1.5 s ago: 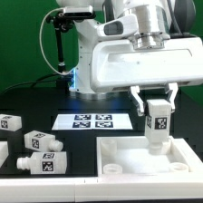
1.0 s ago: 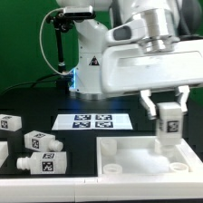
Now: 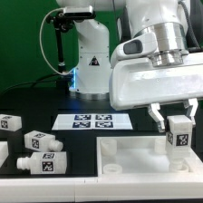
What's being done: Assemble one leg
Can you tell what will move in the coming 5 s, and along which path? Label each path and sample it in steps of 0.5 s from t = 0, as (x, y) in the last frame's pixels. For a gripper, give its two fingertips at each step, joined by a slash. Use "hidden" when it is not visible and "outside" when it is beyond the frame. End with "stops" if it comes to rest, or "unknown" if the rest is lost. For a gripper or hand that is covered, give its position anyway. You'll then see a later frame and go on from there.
white table leg with marker tags: (179, 142) (181, 142) (184, 142) (183, 142) (181, 146) (182, 149) (183, 151) (183, 151) (182, 151) (180, 151) (178, 150)
gripper: (168, 130)/(185, 128) (171, 131)/(188, 129) (176, 130)/(192, 128) (174, 130)/(190, 128) (171, 133)/(187, 131) (172, 139)/(188, 136) (164, 138)/(192, 134) (169, 139)/outside (163, 143)/(195, 136) (171, 141)/(188, 138) (171, 138)/(188, 139)

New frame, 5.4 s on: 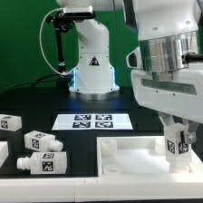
white table leg with marker tags: (178, 150) (180, 150) (181, 150) (181, 151) (179, 151) (181, 151) stops
gripper: (175, 137)/(186, 141) (164, 138)/(198, 140) (160, 143)/(200, 139) (171, 143)/(191, 141) (174, 140)/(190, 143) (178, 140)/(188, 145) (165, 141)/(201, 143) (164, 143)/outside (173, 142)/(192, 143) (183, 141)/(193, 145) (181, 141)/(195, 147)

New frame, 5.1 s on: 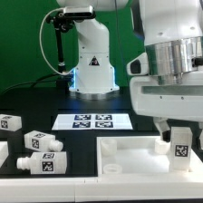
gripper: (174, 141)/(198, 147) (168, 143)/outside (175, 143)/(201, 143) (176, 141)/(190, 144) (182, 142)/(188, 147) (163, 142)/(196, 146) (157, 143)/(197, 142) (167, 143)/(191, 142) (173, 141)/(191, 143) (183, 140)/(191, 146) (169, 143)/(192, 149)

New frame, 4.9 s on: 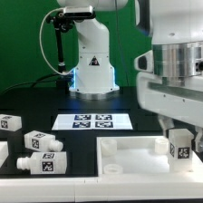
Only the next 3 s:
gripper: (176, 140)/(193, 147) (165, 143)/(201, 148) (164, 146)/outside (174, 145)/(192, 146) (179, 143)/(191, 148) (183, 144)/(187, 149) (183, 144)/(181, 150)

